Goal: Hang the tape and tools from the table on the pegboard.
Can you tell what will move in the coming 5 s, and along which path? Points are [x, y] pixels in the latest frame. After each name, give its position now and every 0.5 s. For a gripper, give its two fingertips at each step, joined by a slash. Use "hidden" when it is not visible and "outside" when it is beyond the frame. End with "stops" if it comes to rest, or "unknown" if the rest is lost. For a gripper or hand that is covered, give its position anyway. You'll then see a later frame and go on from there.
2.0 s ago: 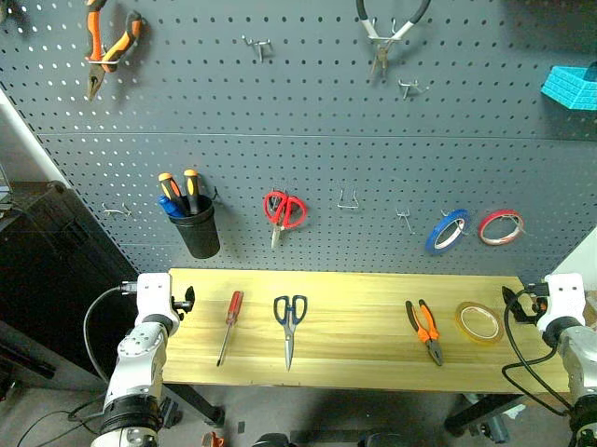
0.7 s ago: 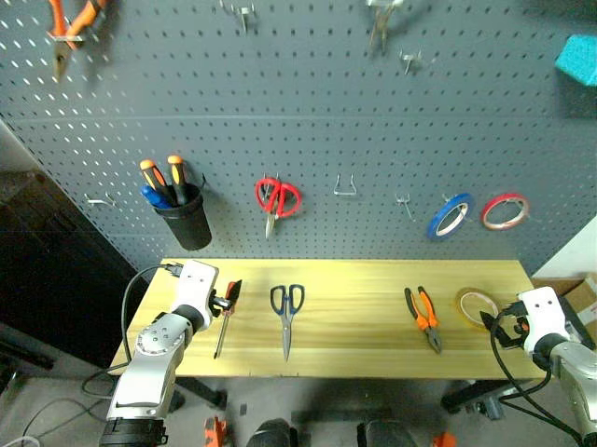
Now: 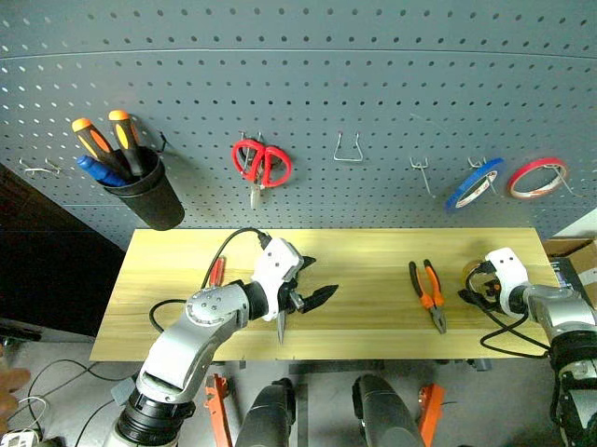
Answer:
yellow tape roll: [487, 280] [475, 259] [459, 232] [439, 197] [426, 190] [412, 183] [406, 182] stops
orange and black pliers: [429, 295] [426, 294] [421, 292] [422, 292] [422, 292] [422, 292] [421, 291] [394, 268] [343, 179] [327, 96] [327, 97]
left gripper: [316, 260]/[339, 285] [317, 247]/[338, 276] [315, 231]/[336, 265] [307, 228]/[328, 260] [301, 234]/[320, 266] [295, 241]/[312, 272] [292, 247]/[308, 278] [275, 248]/[294, 276] [254, 225]/[278, 250] [260, 199]/[287, 224] [266, 197]/[294, 222]
right gripper: [459, 293]/[491, 282] [445, 273]/[467, 265] [424, 248]/[439, 242] [407, 229]/[422, 224] [409, 256]/[429, 251] [411, 282]/[436, 279] [413, 292]/[434, 290] [385, 270]/[404, 267] [327, 185]/[358, 177] [309, 106]/[348, 93] [310, 105]/[349, 92]

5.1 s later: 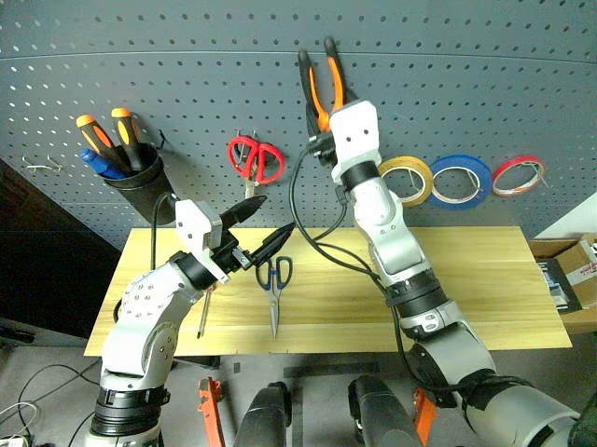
orange and black pliers: [327, 98] [337, 127] [345, 133] stops
blue-handled scissors: [274, 290] [274, 290] [274, 290] [274, 290] [276, 288] [274, 279] [256, 237] [245, 185] [248, 188] [252, 172] [258, 173]
left gripper: [267, 197]/[296, 222] [270, 197]/[298, 221] [257, 222]/[287, 237] [243, 299]/[278, 302] [260, 301]/[281, 303] [265, 292]/[273, 295] [243, 249]/[251, 256] [232, 204]/[243, 210] [230, 222]/[248, 227] [206, 264]/[251, 270] [184, 287]/[215, 289]
right gripper: [310, 104]/[349, 92] [319, 133]/[357, 121] [326, 201]/[363, 189] [316, 300]/[340, 265] [320, 299]/[345, 265] [327, 292]/[352, 257] [336, 272]/[363, 229] [338, 255]/[366, 214] [333, 254]/[362, 212] [316, 269]/[343, 225] [308, 284]/[334, 245]

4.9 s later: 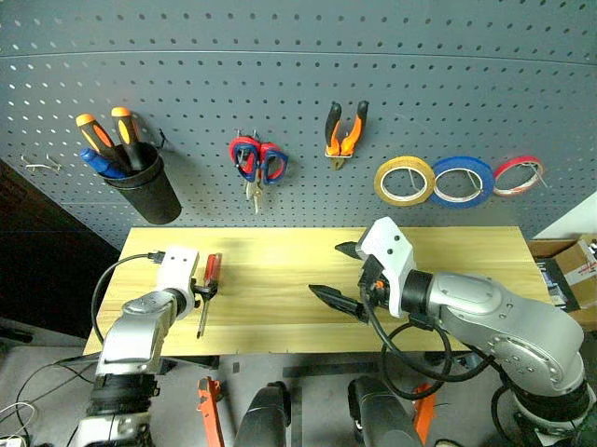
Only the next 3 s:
yellow tape roll: [405, 182] [401, 181] [403, 181] [403, 181] [403, 182] [401, 187] [400, 193]
orange and black pliers: [344, 134] [342, 134] [343, 134] [344, 134] [344, 135] [344, 142] [343, 149]
blue-handled scissors: [258, 173] [257, 173] [257, 173] [257, 173] [258, 174] [259, 180] [260, 185]
red-handled screwdriver: [209, 291] [201, 293] [165, 221] [121, 129] [98, 89] [117, 127] [136, 164]
left gripper: [181, 287]/[216, 289] [194, 290]/[208, 291] [157, 218]/[172, 219] [111, 128]/[131, 128] [91, 83]/[117, 84] [126, 100]/[168, 106] [161, 118]/[219, 128]
right gripper: [309, 286]/[335, 247] [303, 278]/[328, 237] [302, 260]/[326, 212] [306, 238]/[329, 187] [311, 224]/[333, 171] [326, 229]/[348, 177] [342, 233]/[364, 184]

